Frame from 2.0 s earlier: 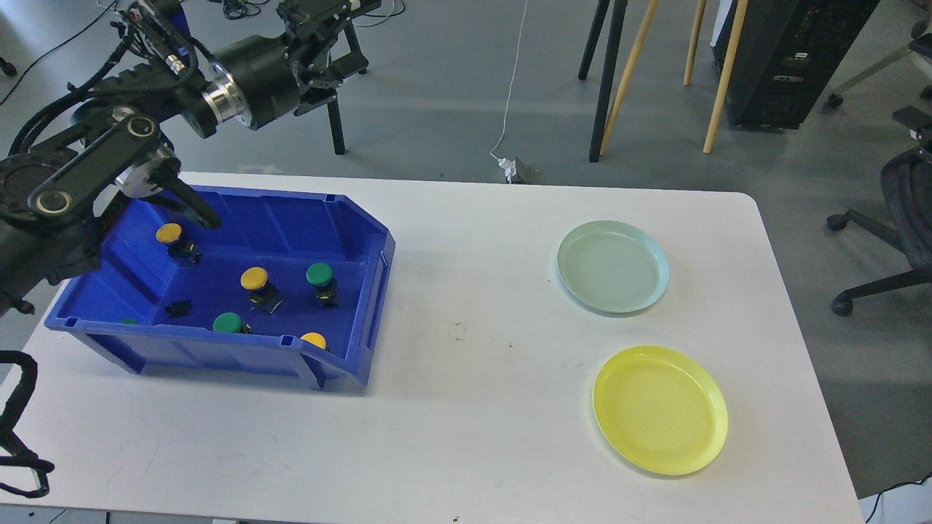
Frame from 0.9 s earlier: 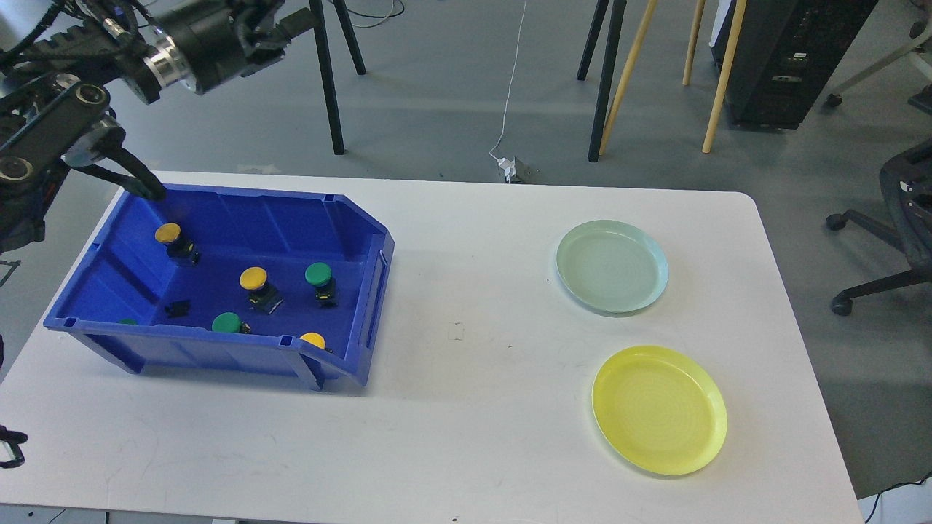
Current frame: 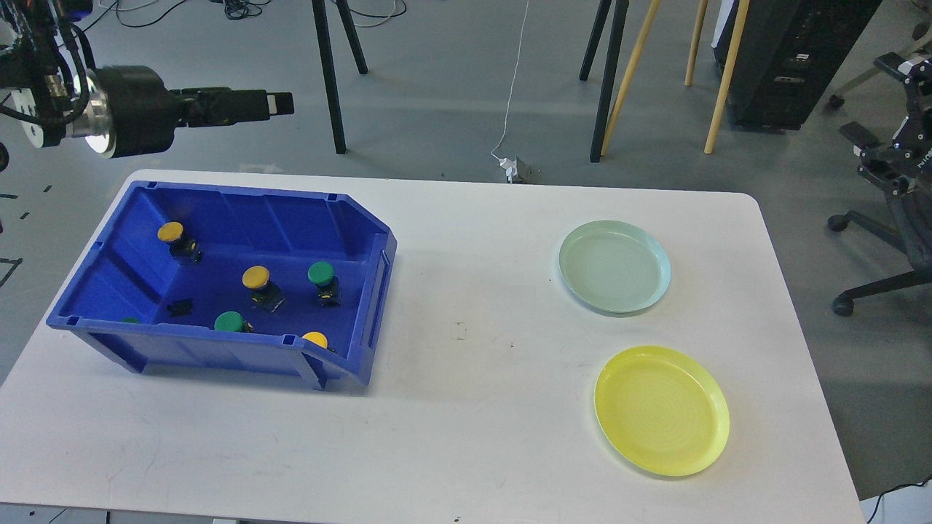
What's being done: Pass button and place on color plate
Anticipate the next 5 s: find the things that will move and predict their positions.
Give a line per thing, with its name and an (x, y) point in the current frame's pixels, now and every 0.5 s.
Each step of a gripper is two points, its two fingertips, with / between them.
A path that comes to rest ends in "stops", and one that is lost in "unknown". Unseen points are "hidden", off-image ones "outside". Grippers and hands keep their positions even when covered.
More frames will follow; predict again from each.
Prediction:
yellow push button: (262, 288) (262, 288) (263, 288) (265, 288) (247, 275) (213, 251) (319, 101) (475, 5) hidden (562, 1) hidden
robot's left gripper: (289, 85)/(243, 93) (255, 240)/(205, 215) (275, 268)/(227, 246) (281, 287)/(244, 270) (272, 289)/(256, 281) (217, 256)/(200, 248) (272, 64)/(255, 66) outside outside outside outside
robot's right gripper: (882, 62)/(848, 125) (889, 44)/(853, 109) (879, 53)/(846, 116) (872, 61)/(843, 124) (865, 64)/(837, 126) (824, 63)/(798, 124) (772, 43)/(744, 104) outside/(666, 52) outside/(591, 39) outside/(551, 2) outside

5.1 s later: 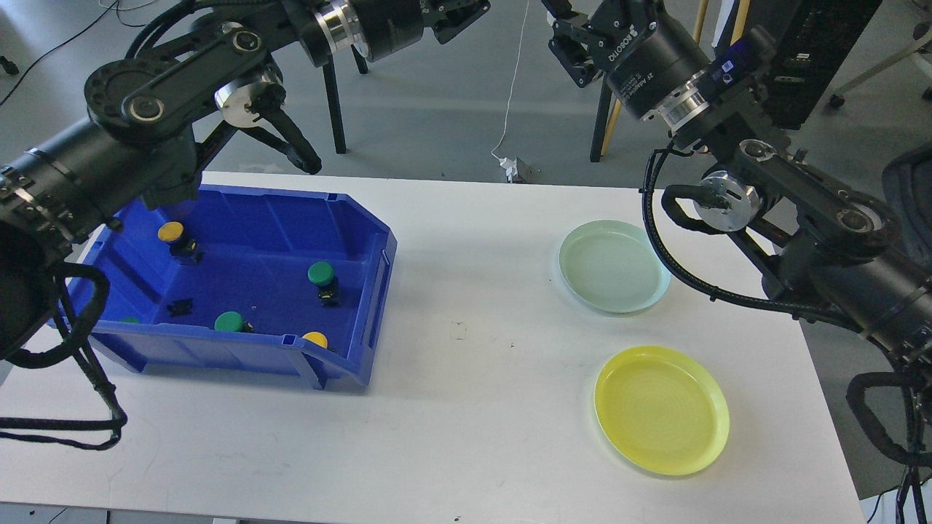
yellow push button: hidden hidden hidden hidden hidden (639, 85) (666, 287) (683, 384) (653, 384) (639, 383) (639, 383)
robot's left gripper: outside outside outside outside outside/(461, 20) outside outside outside outside (362, 43)/(328, 79) (278, 236)/(229, 219)
robot's right gripper: outside outside outside outside outside (643, 68)/(639, 78) (689, 306)/(689, 316) (691, 370)/(695, 402) (692, 357)/(695, 396) (781, 168)/(755, 222) (833, 81)/(803, 142)

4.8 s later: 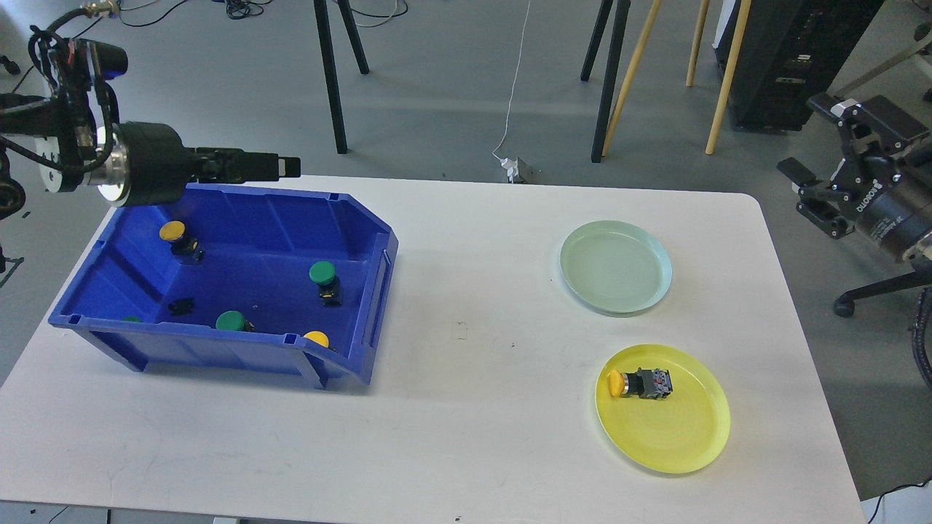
green push button: (323, 284) (323, 284) (323, 284) (326, 282) (295, 265) (297, 98) hidden hidden hidden hidden hidden
robot's left gripper: (295, 154)/(249, 159) (315, 268)/(270, 243) (340, 285)/(298, 265) (329, 288)/(313, 280) (306, 268)/(291, 261) (273, 92)/(258, 95) outside outside outside outside outside
robot's right gripper: (811, 104)/(779, 163) (837, 74)/(808, 136) (836, 81)/(809, 143) (826, 93)/(802, 153) (822, 95)/(799, 154) (759, 73)/(735, 131) outside/(640, 53) outside/(552, 6) outside outside outside

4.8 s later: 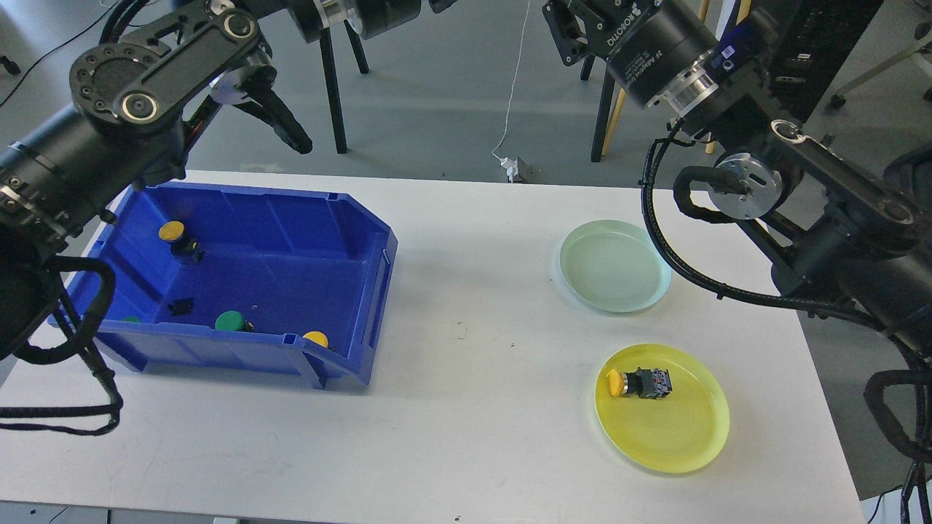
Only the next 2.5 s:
green push button: hidden hidden hidden (649, 183) (634, 242) (622, 240)
robot's left gripper: outside outside outside/(443, 3) outside outside outside
robot's right gripper: outside outside outside (664, 185)/(663, 198) (645, 228)/(649, 261) (657, 197)/(657, 245)

